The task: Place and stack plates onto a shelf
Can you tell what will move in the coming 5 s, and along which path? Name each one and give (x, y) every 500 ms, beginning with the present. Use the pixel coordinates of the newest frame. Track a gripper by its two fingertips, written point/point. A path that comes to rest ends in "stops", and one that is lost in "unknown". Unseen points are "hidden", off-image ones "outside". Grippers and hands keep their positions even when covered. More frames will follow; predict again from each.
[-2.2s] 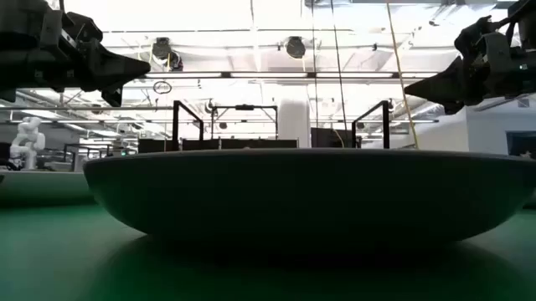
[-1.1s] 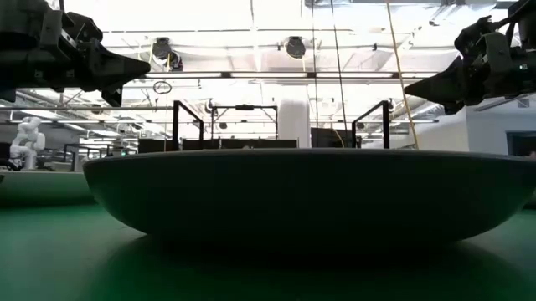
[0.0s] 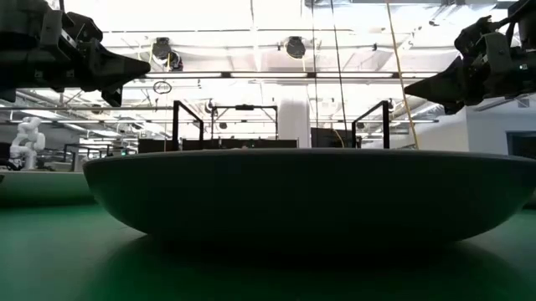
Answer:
robot's right gripper: (409, 98)/(409, 98) (409, 98)/(409, 98) (409, 98)/(409, 98) (409, 98)/(409, 98) (409, 98)/(409, 98) (409, 98)/(409, 98) (407, 60)/(407, 60) (403, 21)/(403, 21) (362, 63)/(361, 64) (381, 149)/(362, 143) (361, 188)/(342, 172)

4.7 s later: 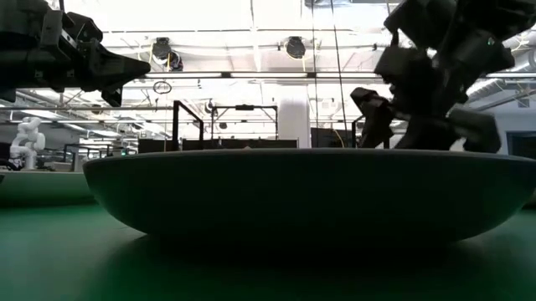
robot's left gripper: (150, 67)/(150, 67) (150, 67)/(150, 67) (150, 67)/(150, 67) (150, 67)/(150, 67) (150, 67)/(150, 67) (150, 67)/(150, 67) (150, 67)/(150, 67) (150, 67)/(150, 67) (152, 68)/(152, 67) (154, 60)/(154, 60) (132, 146)/(132, 146)
robot's right gripper: (378, 169)/(358, 158) (356, 196)/(341, 181) (327, 142)/(327, 141) (315, 115)/(315, 115) (322, 144)/(322, 144) (324, 155)/(323, 153) (322, 142)/(321, 137) (331, 13)/(331, 16) (347, 6)/(345, 11) stops

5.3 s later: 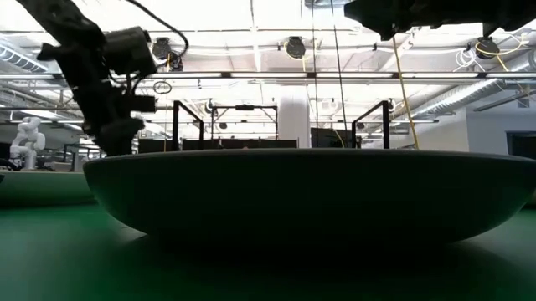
pale mint plate: hidden hidden hidden hidden hidden hidden hidden hidden hidden (181, 91) (260, 111)
robot's left gripper: (130, 172)/(132, 174) (120, 189)/(123, 194) (123, 184)/(123, 185) (134, 169)/(136, 171) (125, 186)/(126, 195) (125, 169)/(126, 179) (128, 183)/(130, 193) (124, 191)/(124, 192) (117, 138)/(117, 139) (216, 48)/(216, 48) (294, 94)/(294, 95)
robot's right gripper: (347, 5)/(345, 11) (347, 6)/(345, 11) (347, 7)/(345, 12) (347, 10)/(345, 15) (347, 12)/(345, 17) (347, 13)/(345, 17) (347, 14)/(345, 18) (347, 13)/(346, 18) (347, 13)/(346, 18) outside outside

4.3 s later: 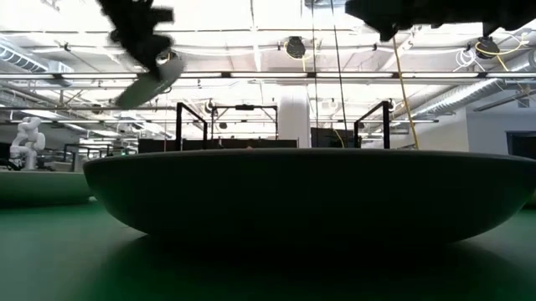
pale mint plate: (150, 84) (229, 103) (307, 122) (311, 134) (317, 140) hidden hidden hidden hidden hidden hidden
robot's left gripper: (166, 77)/(167, 77) (268, 72)/(268, 72) (306, 124)/(306, 126) (308, 126)/(308, 128) (307, 125)/(309, 129) (292, 59)/(296, 62) (235, 15)/(239, 9) (202, 26)/(204, 16) (201, 31)/(203, 22) (201, 31)/(203, 21) (200, 37)/(202, 27)
robot's right gripper: outside/(348, 2) outside outside outside outside outside outside (363, 40)/(360, 45) (441, 93)/(432, 101) outside/(532, 150) outside

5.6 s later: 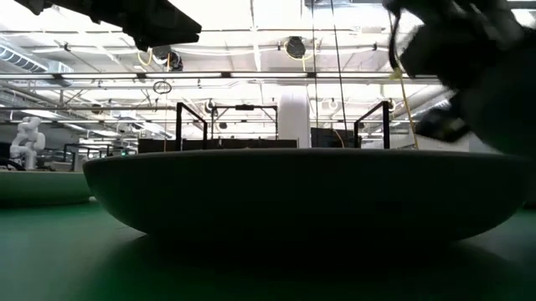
gray plate: (312, 199) (312, 199) (312, 199) (312, 199) (312, 199) (312, 199) (312, 199) (328, 186) (356, 163) (394, 202) (394, 202)
dark blue plate: (526, 109) (342, 59) (307, 125) hidden hidden hidden hidden hidden hidden hidden hidden
robot's left gripper: (200, 37)/(202, 29) (202, 27)/(205, 15) (202, 27)/(204, 16) (202, 27)/(204, 16) (204, 38)/(204, 26) (208, 108)/(206, 91) (201, 147)/(199, 124) (196, 178)/(194, 158) (190, 202)/(188, 180) (205, 188)/(210, 160) (221, 191)/(228, 170)
robot's right gripper: (517, 137)/(516, 138) (334, 66)/(334, 66) (327, 119)/(327, 119) (329, 126)/(330, 126) (321, 71)/(323, 74) (337, 9)/(334, 15) (350, 2)/(347, 8) outside/(350, 4) stops

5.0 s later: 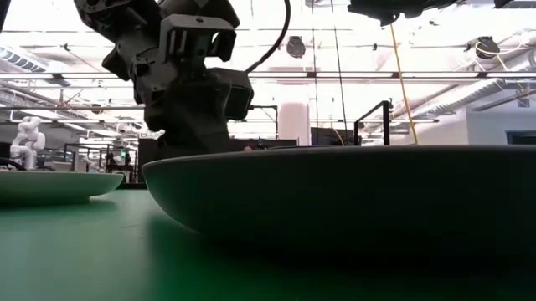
gray plate: (394, 202) (329, 200) (264, 198) (222, 197) (218, 198) (235, 173) (305, 93) (314, 106) (317, 137) (317, 144) (317, 149)
robot's left gripper: (221, 191)/(228, 170) (222, 184)/(223, 178) (243, 145)/(243, 145) (237, 131)/(235, 122) (220, 196)/(215, 183) (226, 189)/(226, 188) (279, 93)/(279, 92) (285, 106)/(285, 105) (285, 123)/(291, 119) (289, 93)/(297, 82) outside
robot's right gripper: (355, 1)/(350, 6) (355, 1)/(350, 6) (355, 1)/(350, 6) (356, 6)/(351, 10) (355, 8)/(351, 12) outside/(354, 3) outside outside outside outside (397, 65)/(395, 66)

